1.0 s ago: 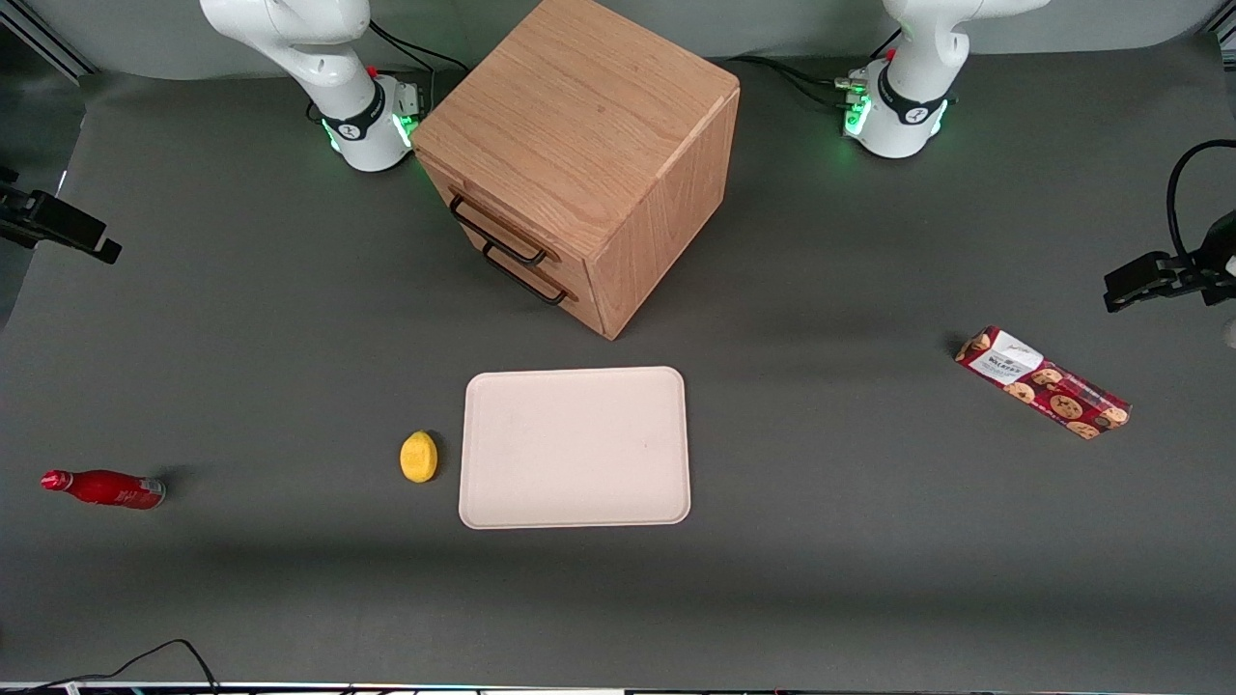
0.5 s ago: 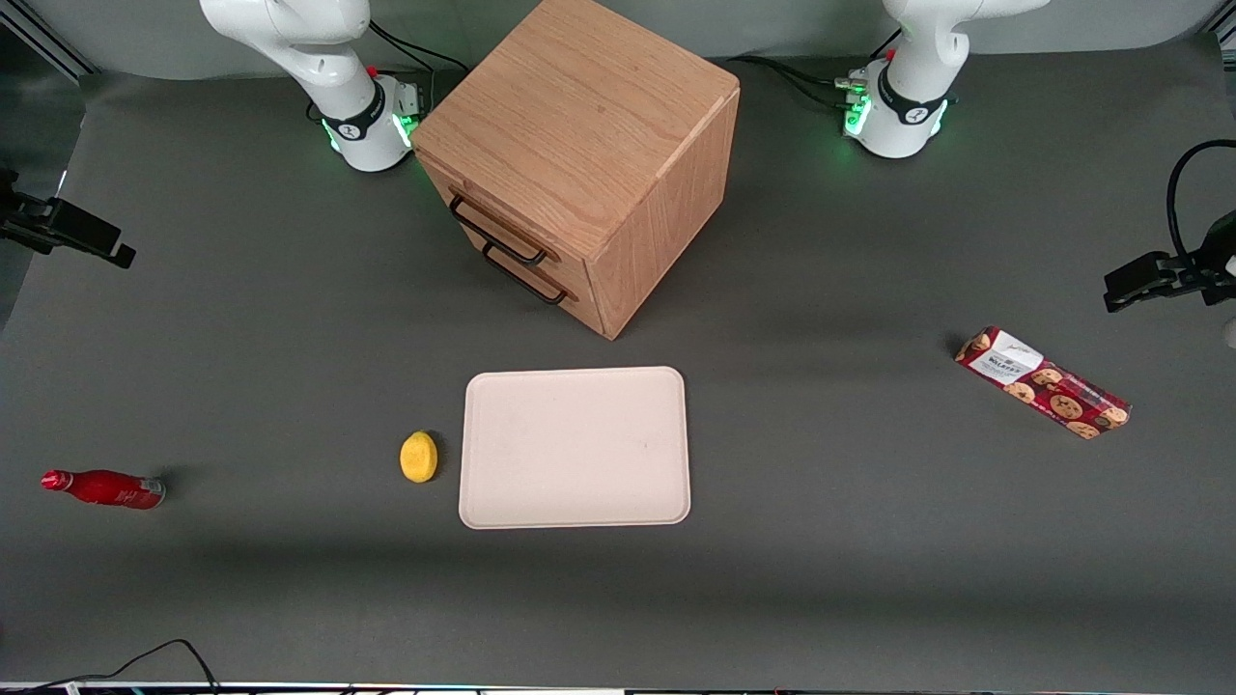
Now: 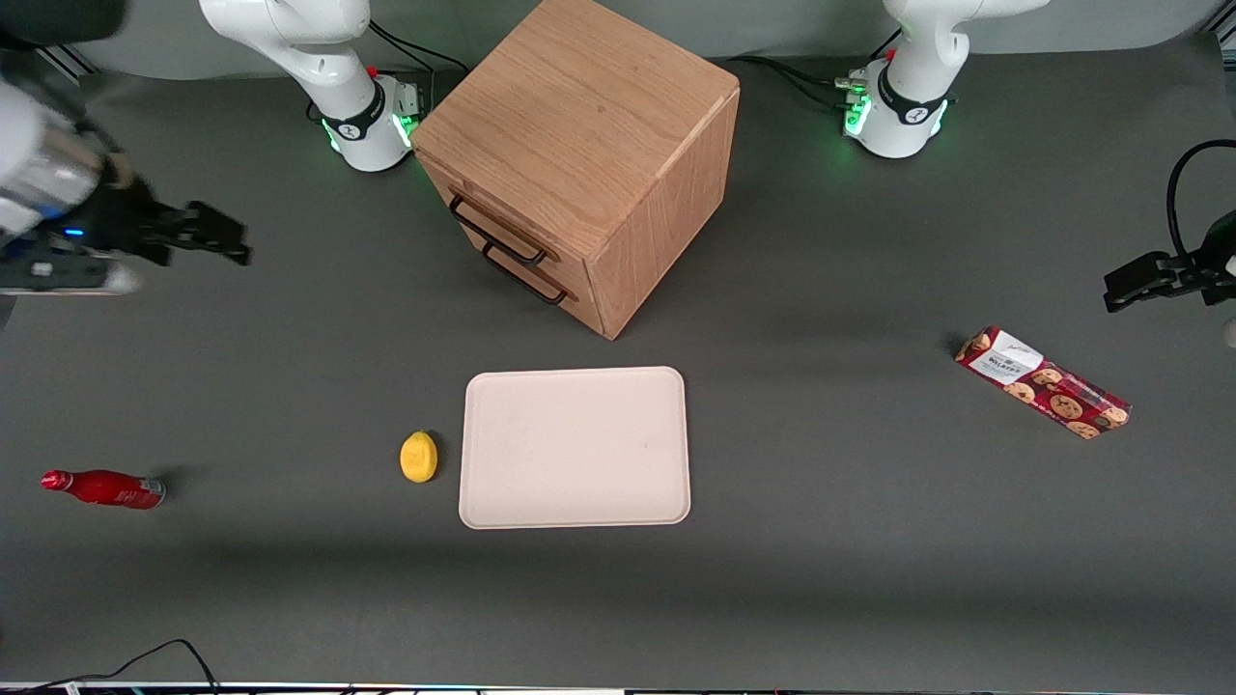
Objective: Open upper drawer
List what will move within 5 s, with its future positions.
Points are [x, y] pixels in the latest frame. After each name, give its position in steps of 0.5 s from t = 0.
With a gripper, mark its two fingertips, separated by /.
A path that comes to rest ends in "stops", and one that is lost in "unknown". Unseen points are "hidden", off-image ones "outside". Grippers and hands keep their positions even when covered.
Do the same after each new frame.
wooden upper drawer with black handle: [562, 166] [562, 166] [562, 166] [562, 166] [562, 166] [561, 167] [560, 168] [559, 169] [554, 174] [544, 186] [527, 206]
gripper: [171, 259]/[244, 259] [309, 266]/[378, 245] [394, 264]/[449, 228] [428, 265]/[474, 223] [450, 268]/[491, 223] [455, 271]/[494, 227] [461, 280]/[499, 237] [464, 288]/[502, 246] [464, 293]/[502, 251] [452, 304]/[491, 263] [430, 323]/[471, 283]

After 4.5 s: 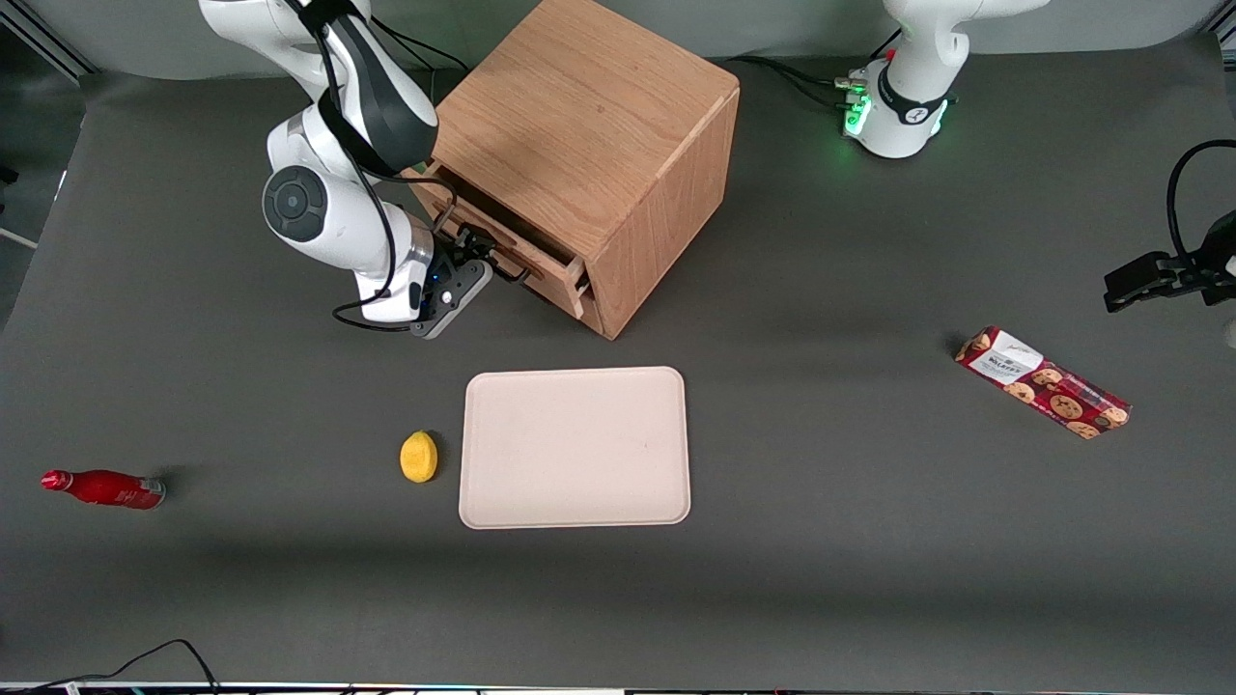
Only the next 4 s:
wooden upper drawer with black handle: [545, 185] [528, 205] [511, 224] [494, 244] [478, 263] [464, 278] stops
gripper: [452, 303]/[492, 262] [430, 322]/[472, 282] [406, 348]/[450, 310] [383, 373]/[429, 335] [367, 394]/[413, 357] [349, 411]/[396, 374] [343, 418]/[391, 382] [327, 404]/[377, 366] [259, 374]/[319, 336]

